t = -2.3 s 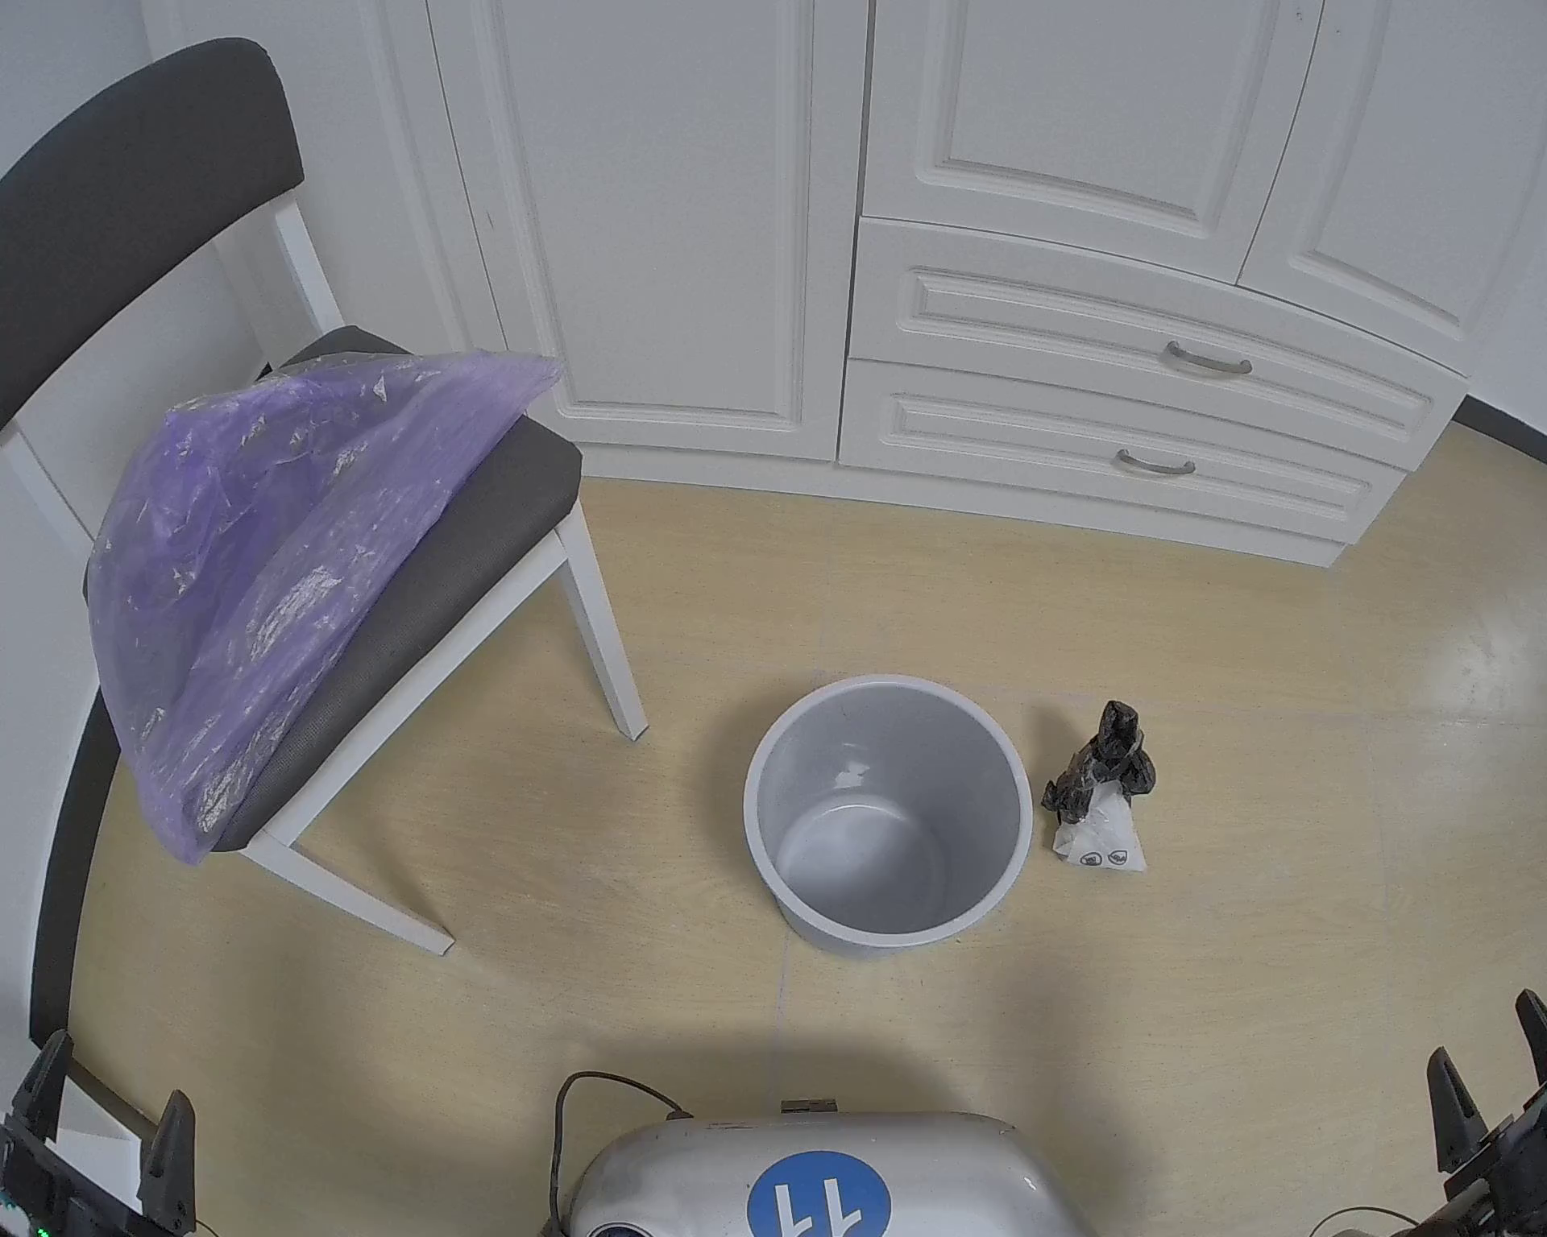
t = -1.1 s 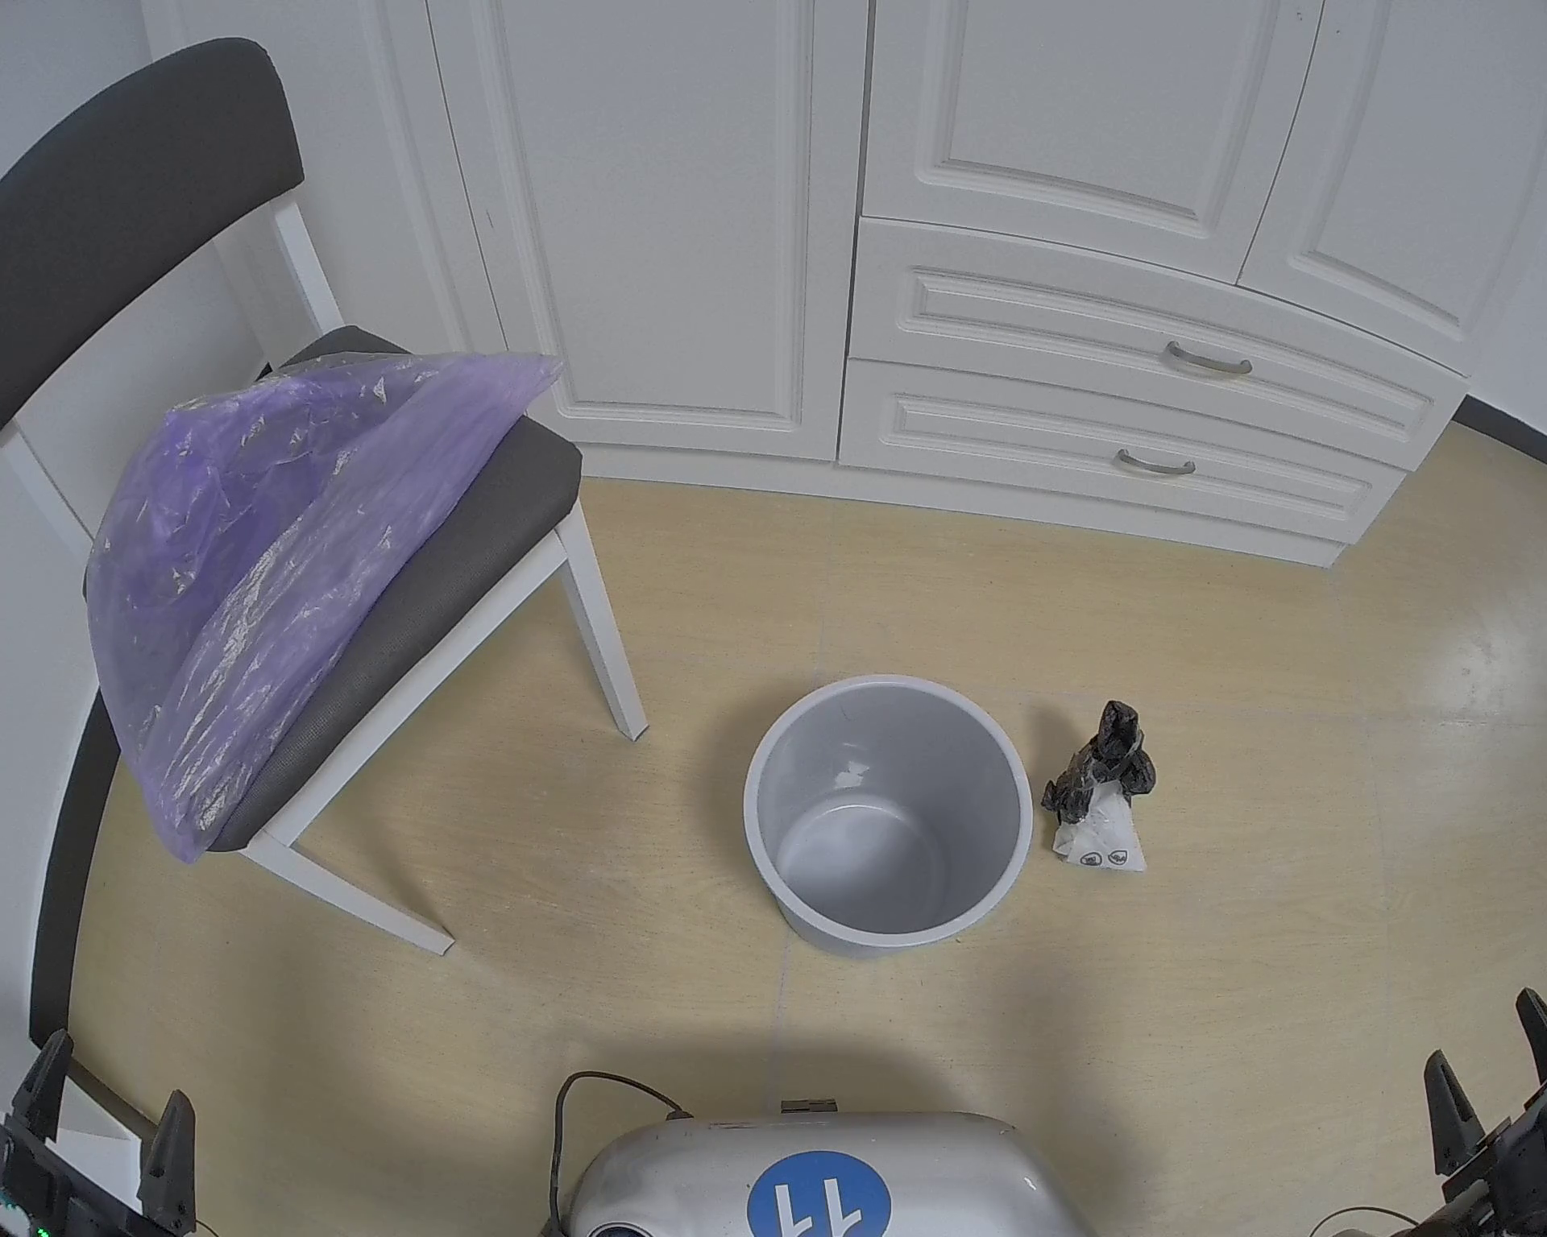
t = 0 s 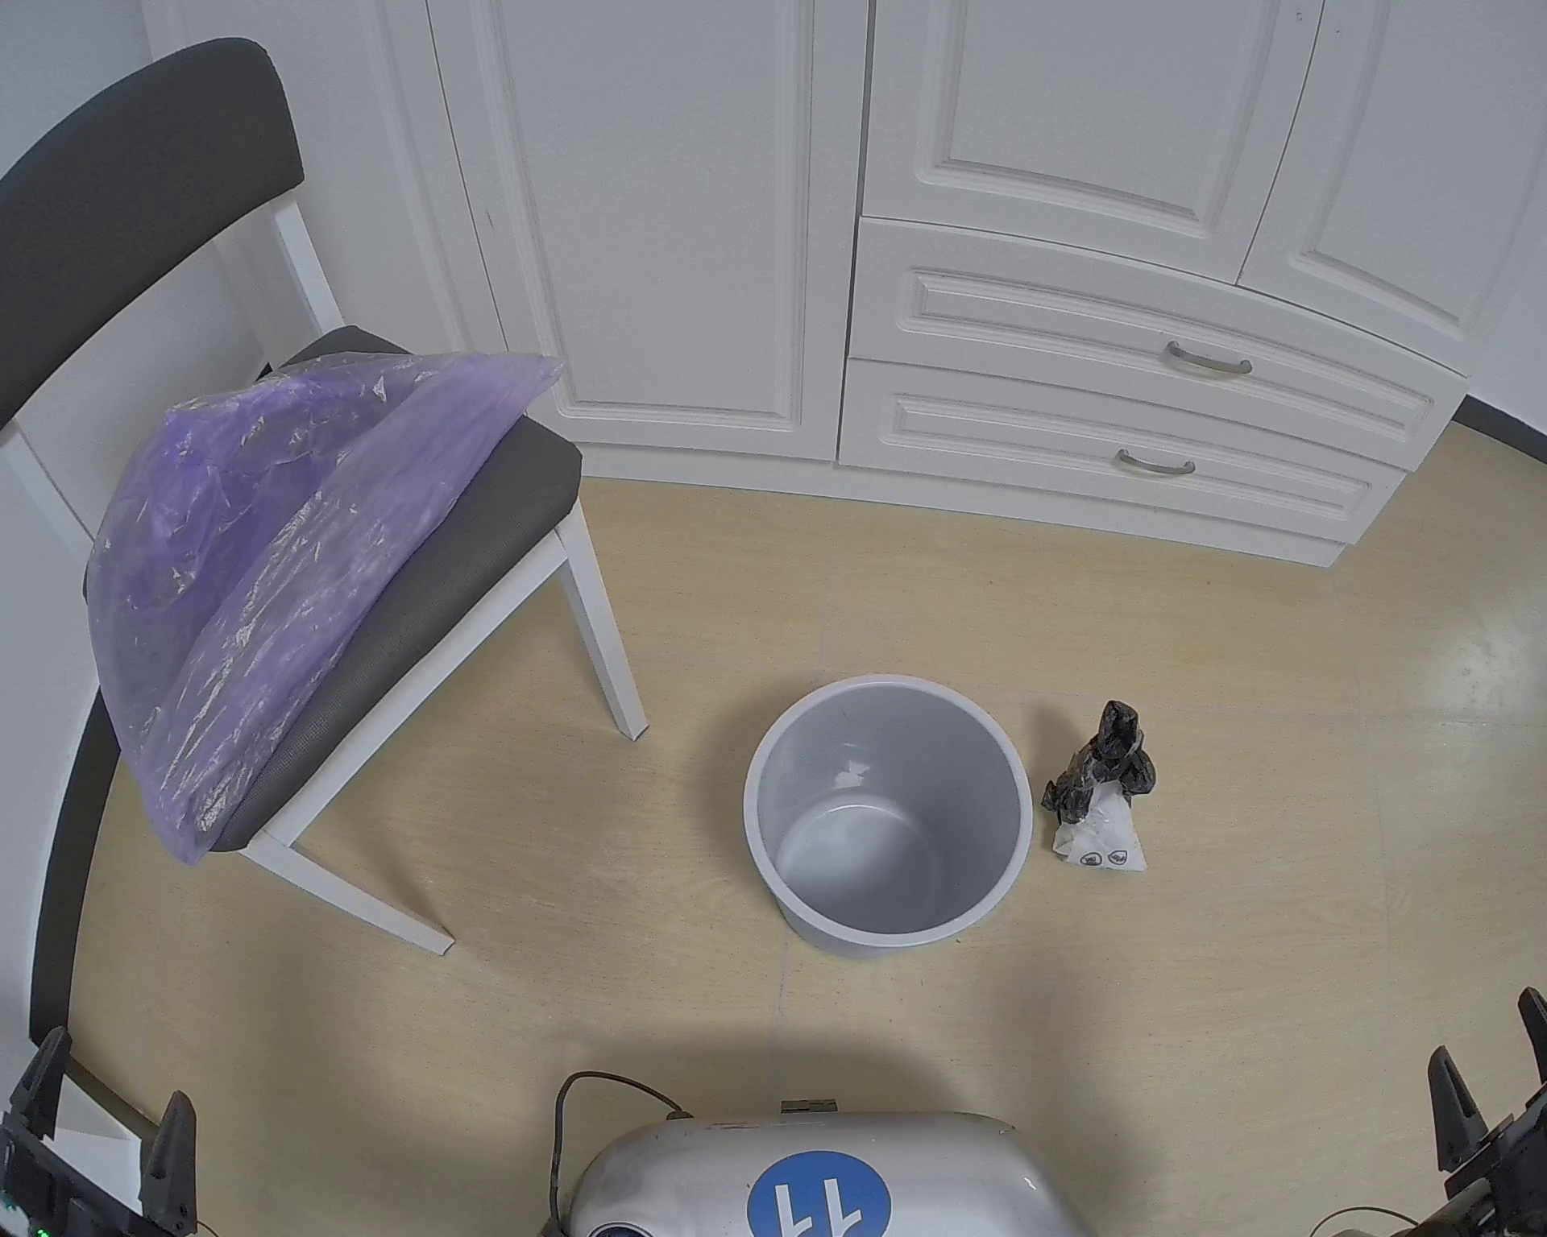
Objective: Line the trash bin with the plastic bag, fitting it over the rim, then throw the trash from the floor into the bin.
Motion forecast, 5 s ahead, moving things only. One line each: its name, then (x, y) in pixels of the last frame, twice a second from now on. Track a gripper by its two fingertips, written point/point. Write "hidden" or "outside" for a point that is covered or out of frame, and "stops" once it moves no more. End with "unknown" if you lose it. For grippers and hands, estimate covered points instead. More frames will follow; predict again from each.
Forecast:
robot's left gripper: (67, 1034)/(180, 1094) (68, 1033)/(183, 1096) (50, 1020)/(158, 1074) outside/(38, 972) outside/(106, 798) (136, 698)/(253, 795) (141, 693)/(249, 791) (0, 606)/(101, 697) (58, 616)/(167, 718) (167, 609)/(276, 706) (169, 606)/(276, 702)
robot's right gripper: (1440, 1053)/(1523, 997) (1437, 1056)/(1522, 994) (1452, 1040)/(1533, 982) (1542, 957)/outside outside (1462, 659)/(1530, 638) (1417, 693)/(1492, 668) (1417, 673)/(1492, 654) (1417, 671)/(1493, 655) (1421, 649)/(1497, 643) (1417, 652)/(1494, 645)

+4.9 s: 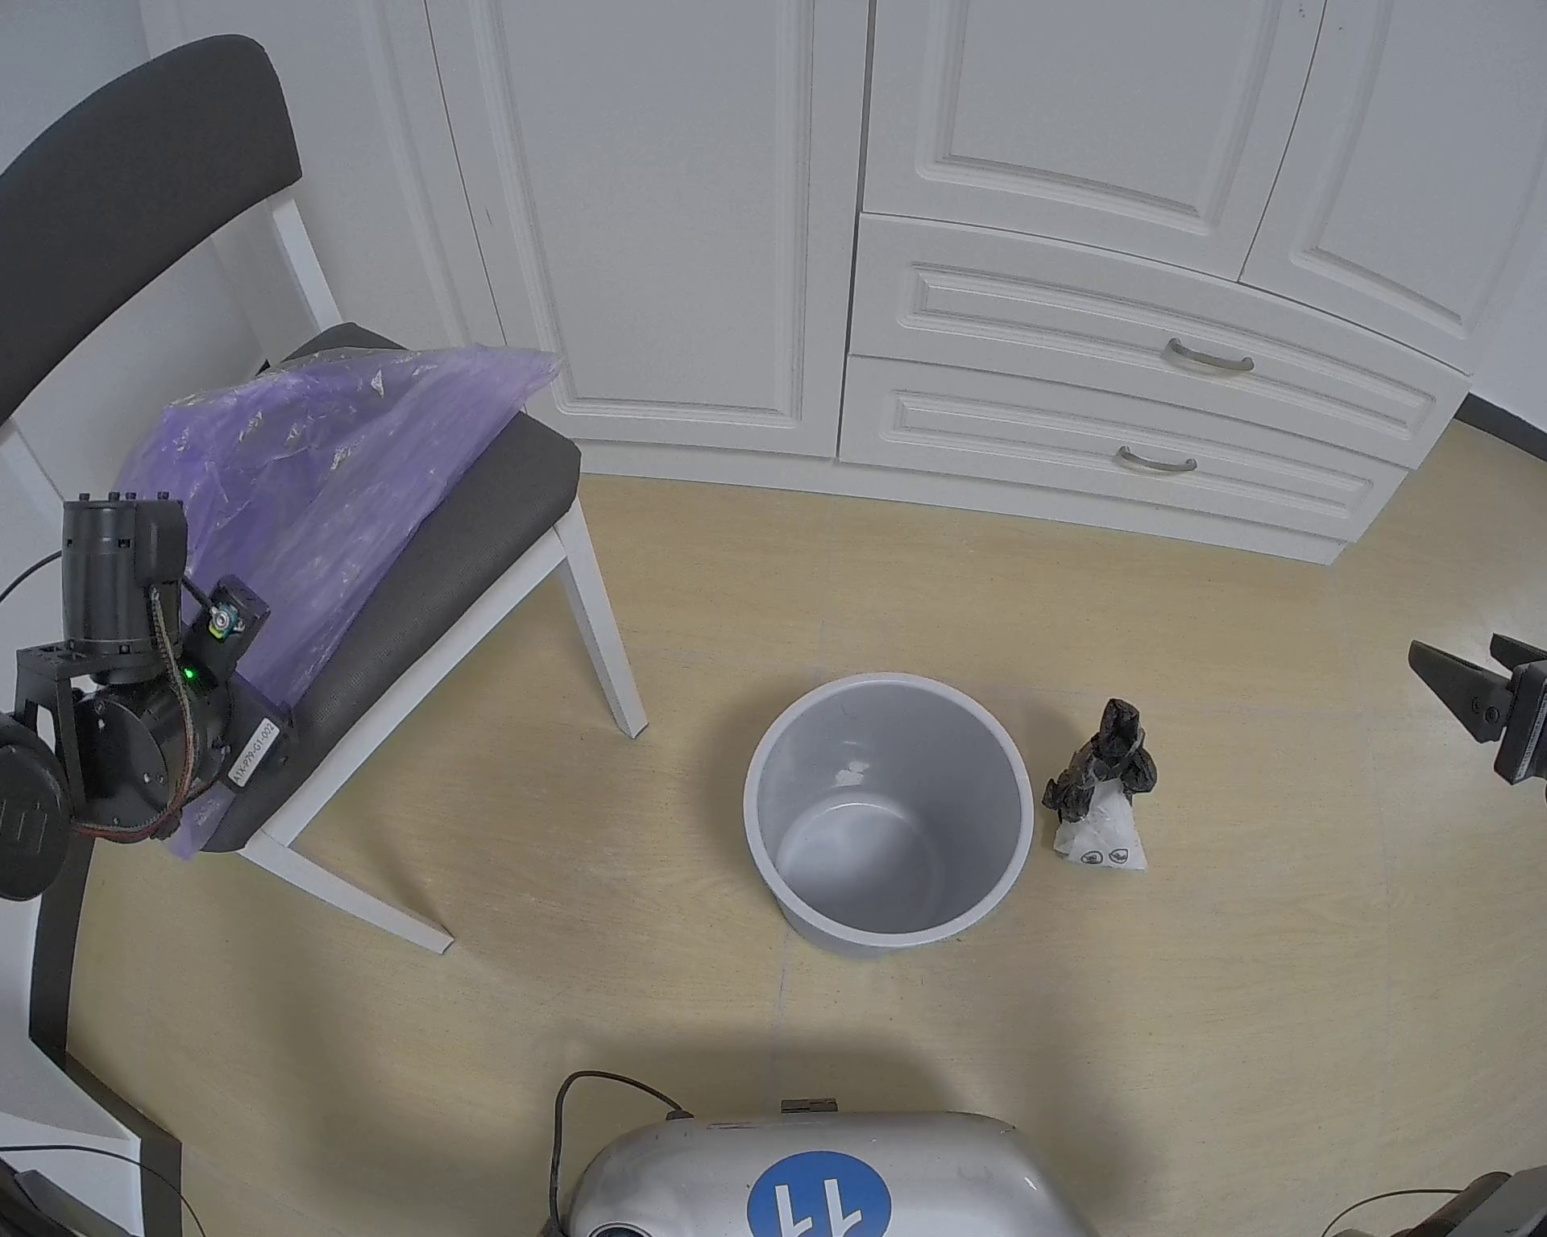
purple plastic bag: (285, 546) (285, 546) (285, 546) (282, 546) (280, 545) (281, 539) (286, 541) (309, 541) (307, 567) (303, 590) (325, 624)
robot's left gripper: (174, 611)/(280, 708) (135, 598)/(241, 694) (130, 645)/(230, 750) (106, 624)/(206, 726) (100, 608)/(199, 706) (150, 643)/(156, 648) (143, 628)/(150, 633) (184, 590)/(192, 594) (212, 605)/(220, 607) (278, 725)/(287, 728) (370, 649)/(379, 653)
robot's right gripper: (1418, 652)/(1494, 645) (1414, 658)/(1491, 650) (1409, 666)/(1487, 657) (1405, 670)/(1483, 659) (1405, 668)/(1484, 658) (1414, 643)/(1492, 636) (1437, 652)/(1513, 622) (1383, 736)/(1456, 664) (1349, 791)/(1427, 711) (1396, 740)/(1475, 677) (1330, 731)/(1413, 659)

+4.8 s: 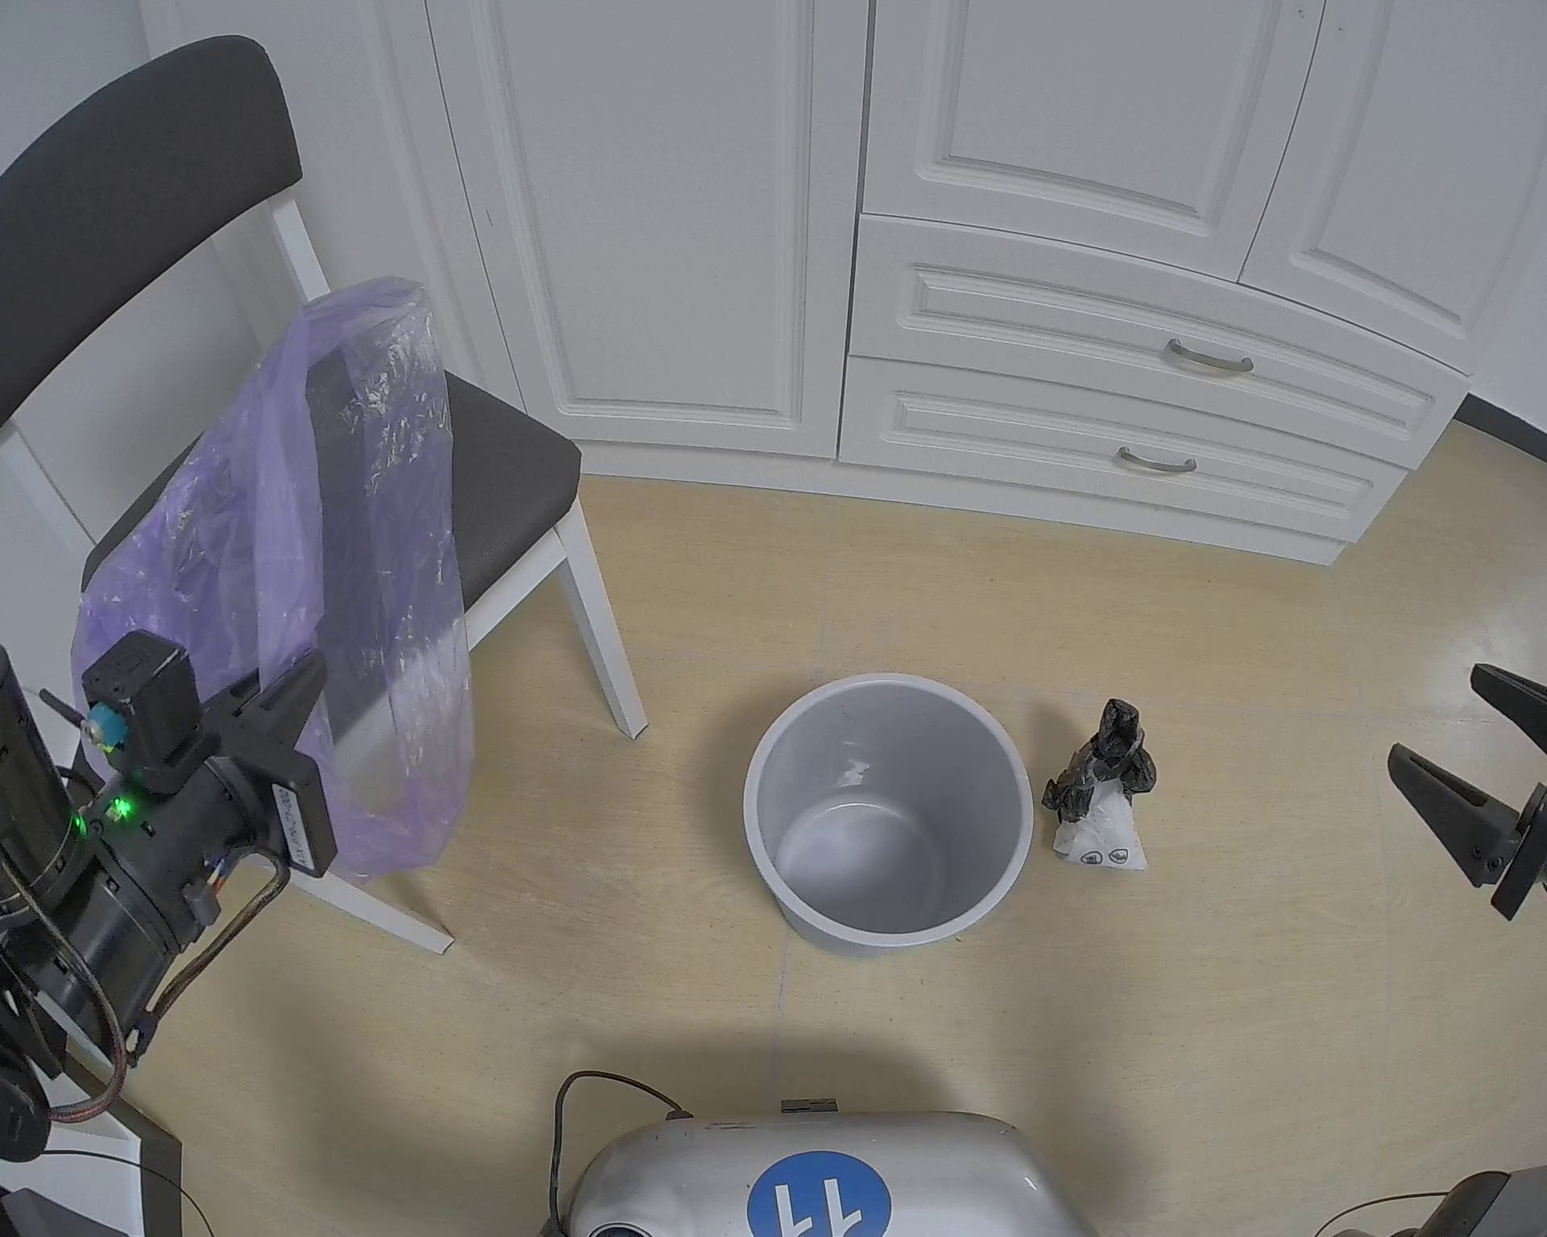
purple plastic bag: (307, 594) (353, 669) (483, 809) (667, 866) (751, 878) (781, 852) (793, 831) (796, 814) (801, 797) (824, 813) (871, 878)
robot's left gripper: (312, 656)/(321, 660) (501, 673)/(511, 677) (701, 760)/(708, 769) (825, 789)/(833, 801) (848, 744)/(857, 756) (901, 610)/(911, 621) (938, 610)/(949, 619) (835, 570)/(845, 578) (896, 605)/(907, 615) (1005, 645)/(1016, 658) (1015, 629)/(1026, 642)
robot's right gripper: (1399, 754)/(1476, 676) (1217, 737)/(1312, 675) (1184, 772)/(1283, 708) (1158, 803)/(1259, 736) (1018, 971)/(1125, 861) (823, 1138)/(937, 1010) (705, 1190)/(820, 1062) (893, 1148)/(1007, 981) (1168, 684)/(1260, 638) (1016, 574)/(1111, 563) (1043, 793)/(1113, 740)

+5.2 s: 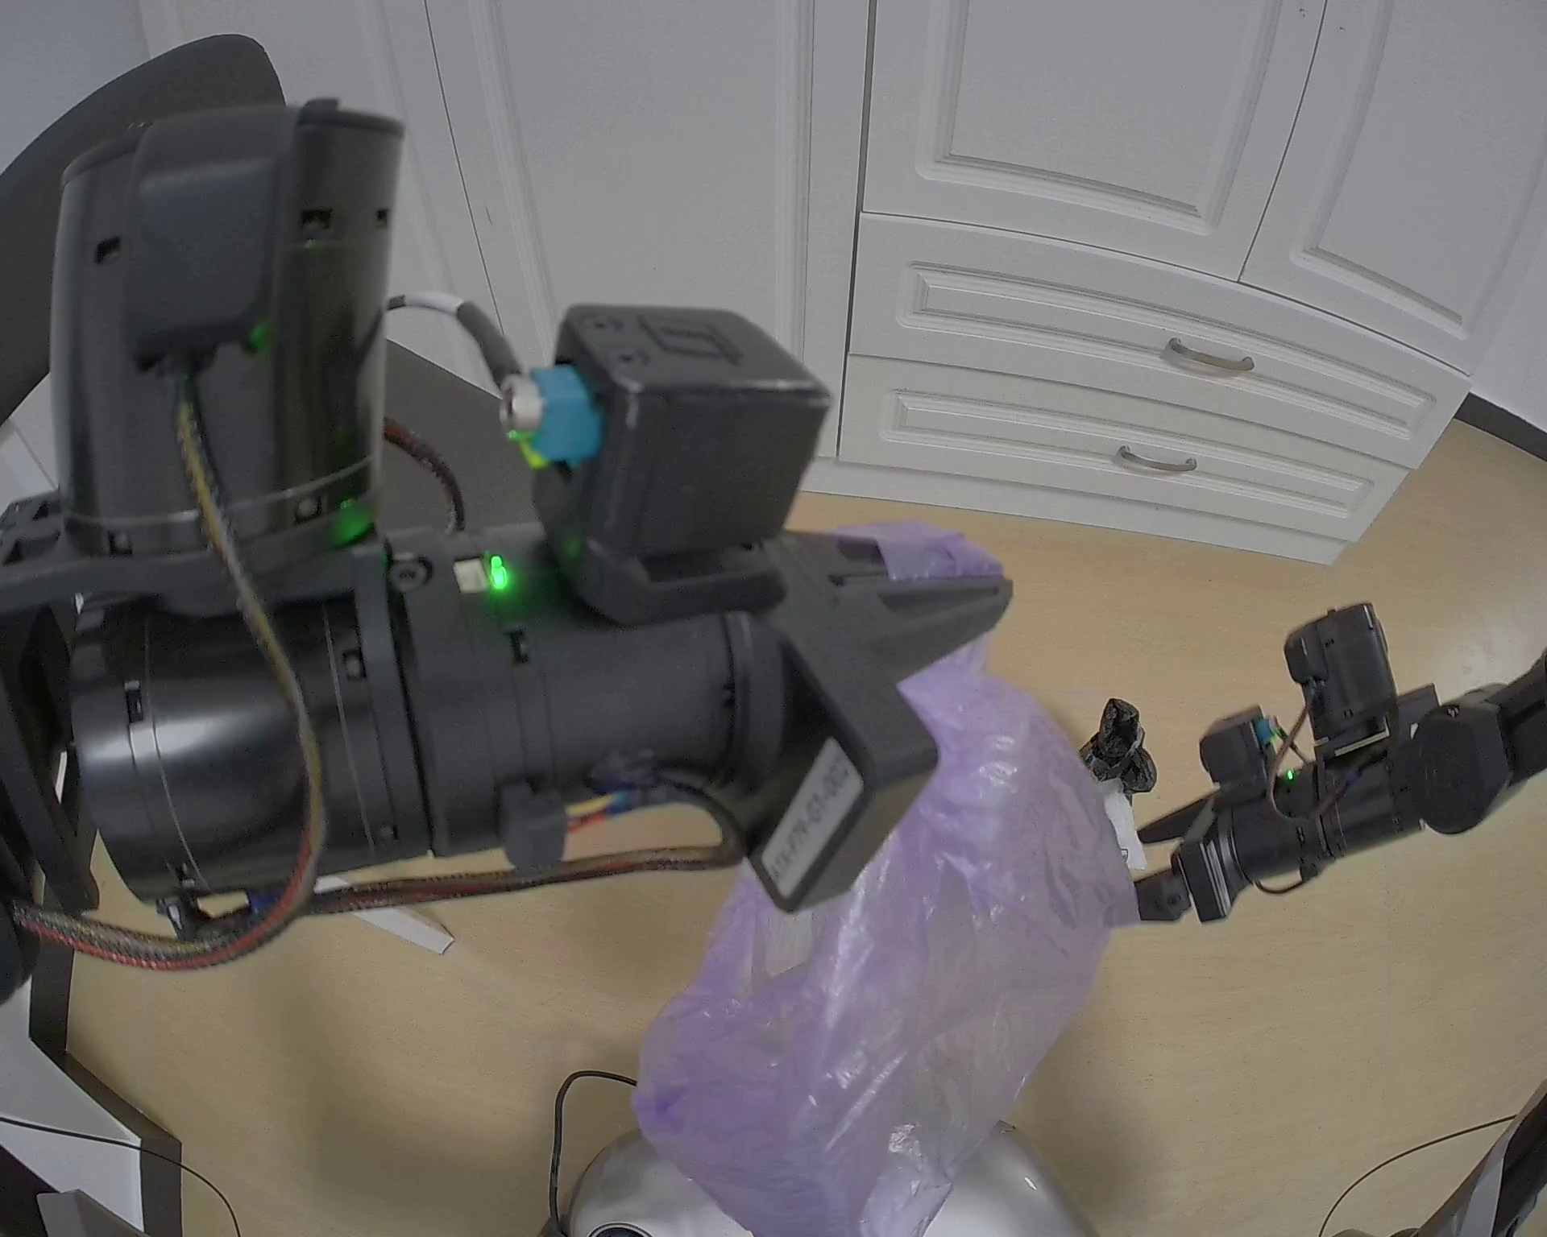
purple plastic bag: (890, 904) (875, 856) (873, 813) (833, 758) (830, 808) (837, 886) (880, 912) (922, 805) (981, 685) (993, 672) (976, 674)
robot's left gripper: (988, 574)/(999, 587) (977, 492)/(990, 501) (1045, 592)/(1057, 605) (1090, 560)/(1104, 573) (1090, 598)/(1103, 612) (1103, 605)/(1116, 619) (1105, 614)/(1118, 628) (906, 586)/(919, 596) (819, 771)/(831, 777) (750, 727)/(760, 731) (700, 600)/(710, 602)
robot's right gripper: (1086, 911)/(1143, 842) (1124, 1036)/(1171, 940) (1074, 934)/(1133, 866) (1016, 791)/(1083, 767) (971, 761)/(1013, 743) (971, 801)/(1005, 779) (990, 811)/(991, 809) (1080, 688)/(1081, 688) (1151, 564)/(1153, 565) (1228, 526)/(1231, 525) (1252, 566)/(1257, 565)

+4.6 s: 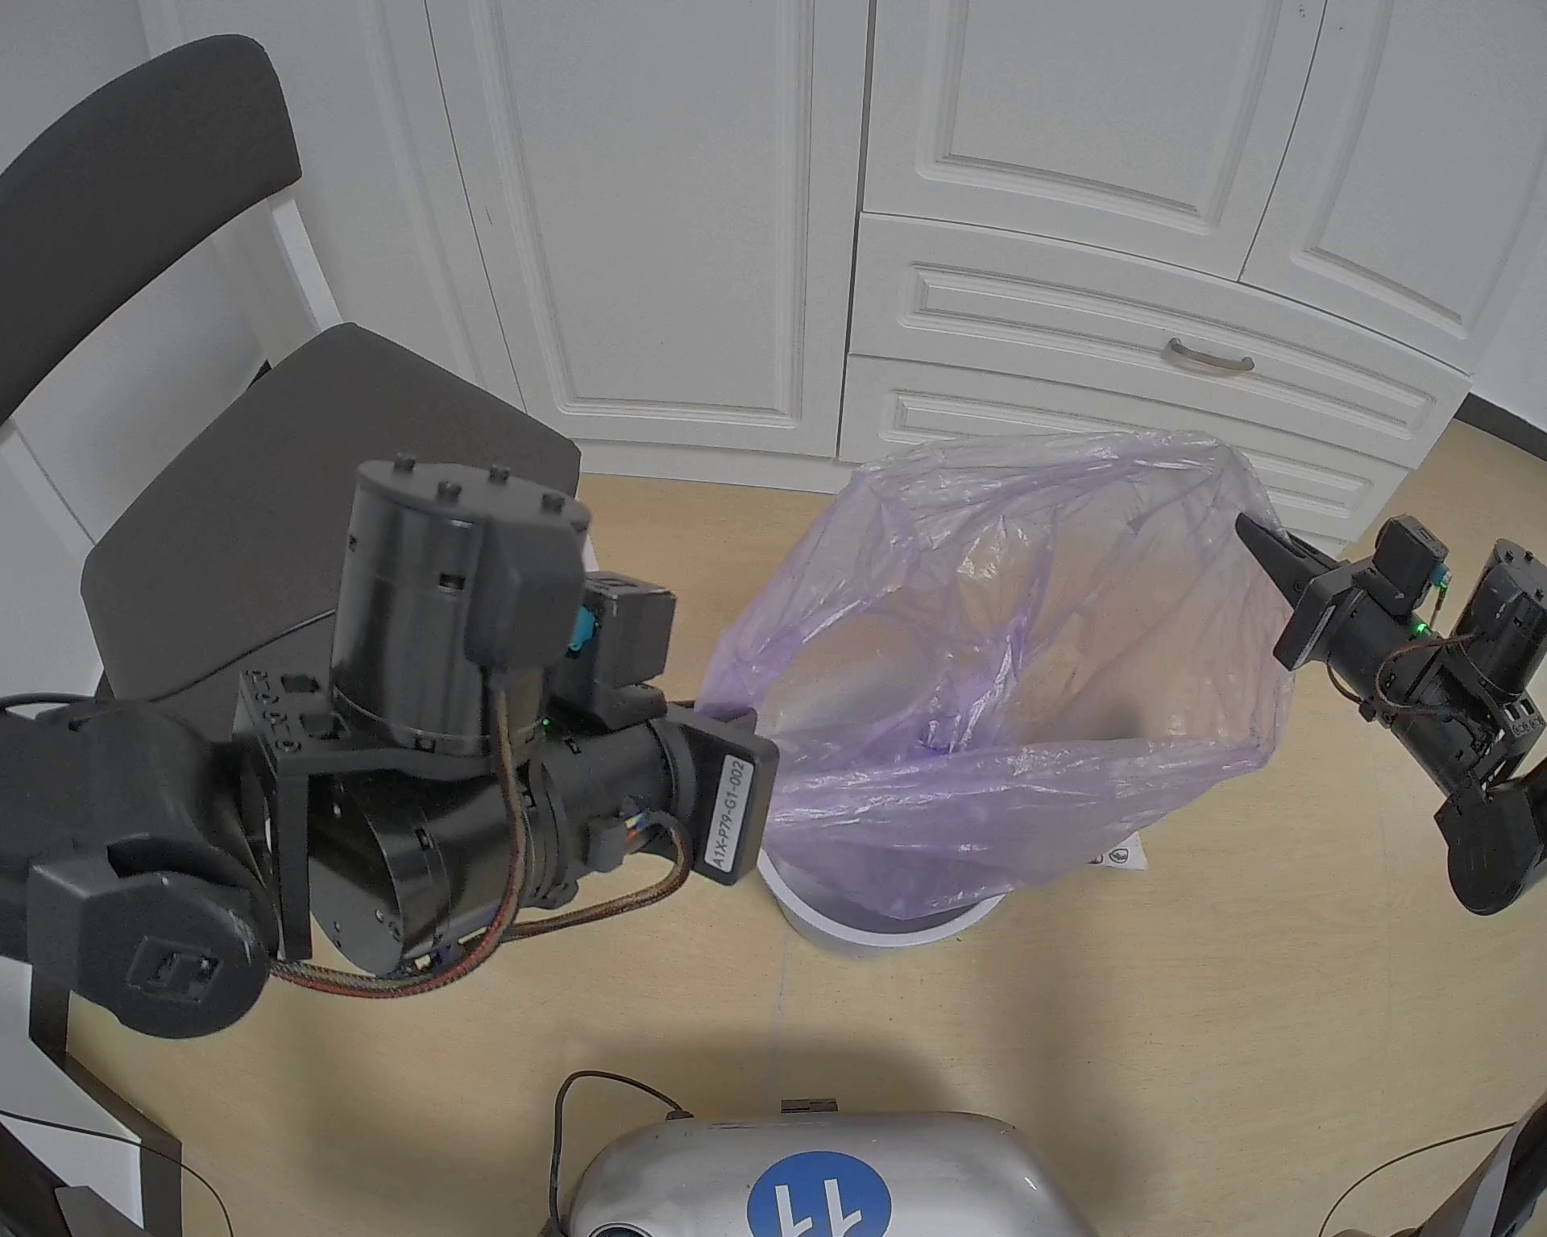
purple plastic bag: (993, 674) (971, 674) (958, 683) (945, 693) (950, 700) (970, 707) (990, 714) (937, 756) (935, 762) (928, 771) (902, 783)
robot's left gripper: (737, 713)/(747, 717) (695, 591)/(705, 592) (646, 588)/(655, 589) (622, 573)/(630, 573) (588, 562)/(596, 562) (717, 524)/(726, 524) (854, 554)/(864, 556) (908, 611)/(918, 613) (908, 615)/(916, 615) (880, 655)/(887, 655) (849, 707)/(856, 707)
robot's right gripper: (1245, 526)/(1249, 525) (1243, 579)/(1248, 577) (1267, 625)/(1272, 622) (1294, 639)/(1299, 636) (1313, 634)/(1318, 631) (1291, 615)/(1296, 611) (1189, 614)/(1195, 610) (1036, 696)/(1042, 691) (1065, 645)/(1071, 642) (1032, 693)/(1038, 690) (945, 753)/(950, 751)

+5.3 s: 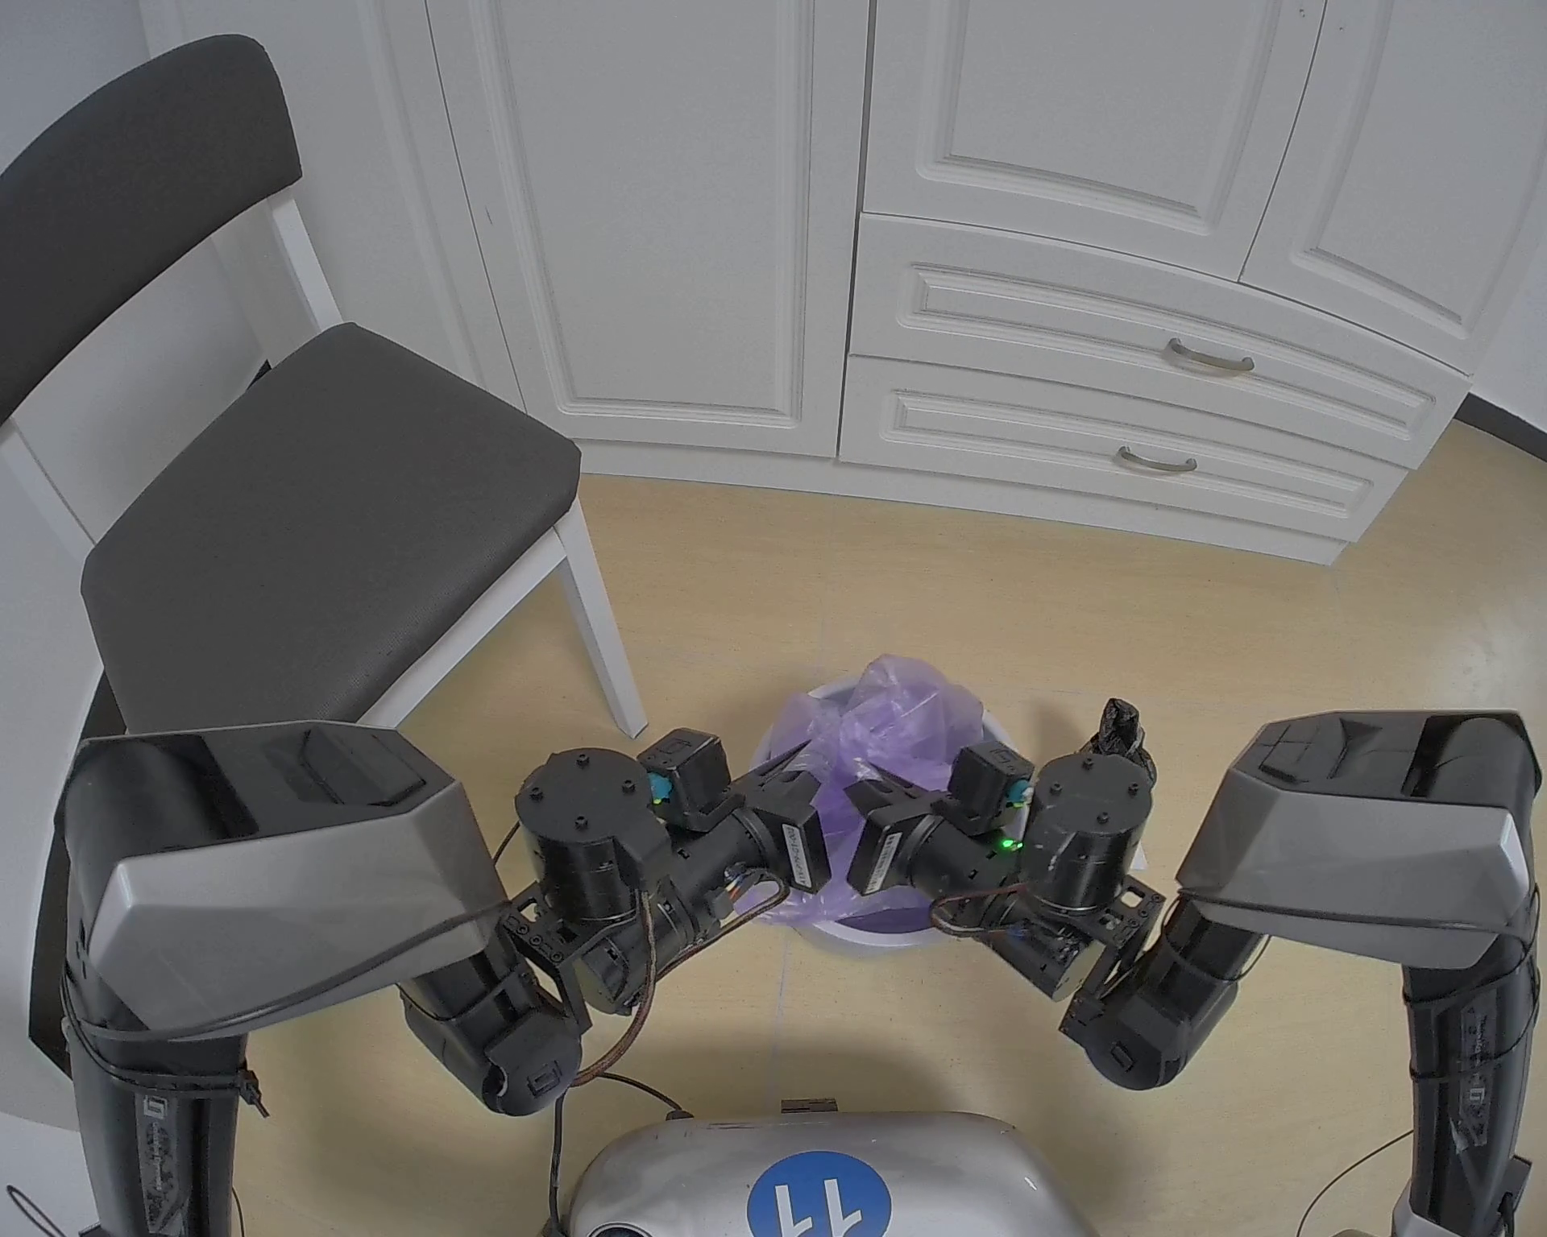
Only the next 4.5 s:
purple plastic bag: (873, 790) (892, 797) (897, 792) (901, 795) (904, 798) (902, 799) (906, 797) stops
robot's left gripper: (820, 748)/(827, 750) (822, 762)/(829, 764) (830, 770)/(837, 771) (821, 765)/(828, 766) (796, 758)/(802, 759) (794, 750)/(801, 751) (762, 732)/(768, 733) (731, 741)/(737, 742) (681, 733)/(687, 734) (640, 748)/(645, 749)
robot's right gripper: (841, 767)/(847, 765) (908, 739)/(913, 739) (941, 724)/(946, 723) (968, 705)/(974, 704) (1036, 732)/(1041, 731) (1029, 743)/(1034, 741) (1067, 726)/(1071, 724) (1135, 726)/(1140, 723) (1154, 732)/(1158, 729) (1165, 736)/(1169, 733)

